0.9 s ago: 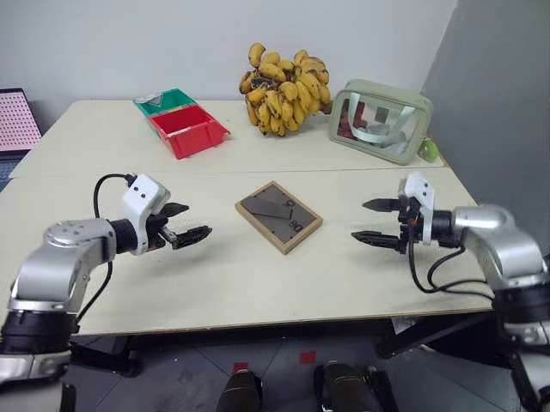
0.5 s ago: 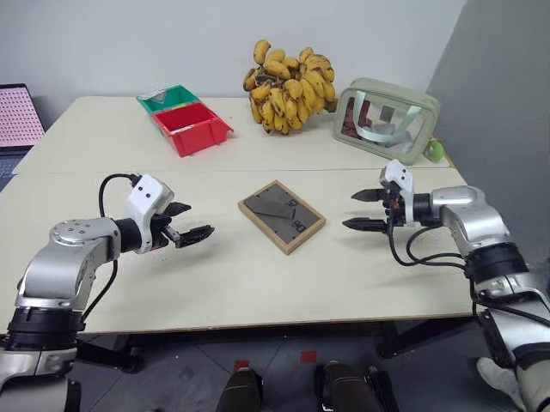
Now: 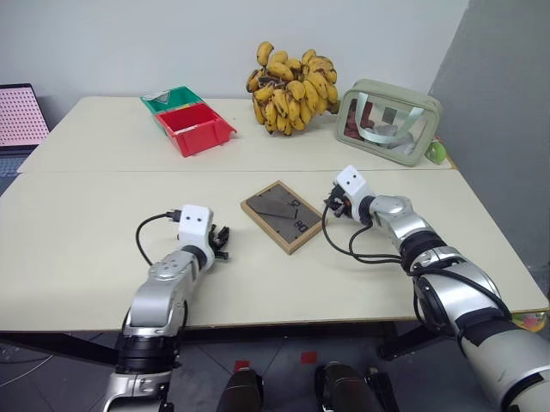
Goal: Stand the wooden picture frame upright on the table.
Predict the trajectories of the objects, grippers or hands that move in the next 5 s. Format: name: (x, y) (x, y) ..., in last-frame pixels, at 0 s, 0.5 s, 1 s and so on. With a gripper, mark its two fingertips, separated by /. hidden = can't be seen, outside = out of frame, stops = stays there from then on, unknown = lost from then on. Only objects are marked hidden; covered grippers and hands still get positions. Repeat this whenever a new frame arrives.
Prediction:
wooden picture frame: (283, 216) (284, 221) (285, 237) (286, 252) (282, 272) (281, 266) (280, 259) (277, 213) (281, 206) (289, 227) (299, 236)
left gripper: (228, 228)/(214, 226) (257, 230)/(237, 219) (264, 245)/(247, 241) (271, 259)/(257, 264) (284, 271)/(274, 282) (282, 273)/(275, 281) (281, 274)/(276, 280) (278, 231)/(274, 237) (281, 225)/(276, 230) (282, 241)/(276, 246) (290, 249)/(283, 254)
right gripper: (325, 203)/(330, 196) (314, 222)/(318, 219) (312, 231)/(316, 227) (310, 239)/(313, 236) (301, 249)/(304, 245) (314, 228)/(317, 225) (327, 208)/(330, 204) (278, 205)/(286, 179) (289, 220)/(295, 187) (341, 214)/(344, 177) (334, 210)/(337, 191)

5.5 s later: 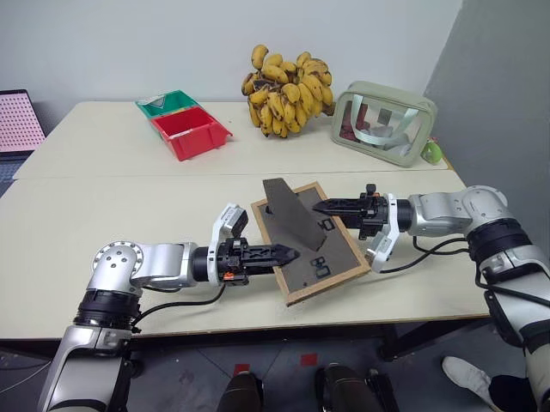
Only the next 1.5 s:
wooden picture frame: (309, 241) (298, 229) (284, 212) (275, 202)
left gripper: (300, 254)/(292, 258) (286, 246)/(270, 245) (267, 239)/(242, 226) (256, 236)/(227, 215)
right gripper: (312, 208)/(315, 212) (301, 214)/(305, 215) (289, 222)/(292, 218) (281, 227)/(284, 220)

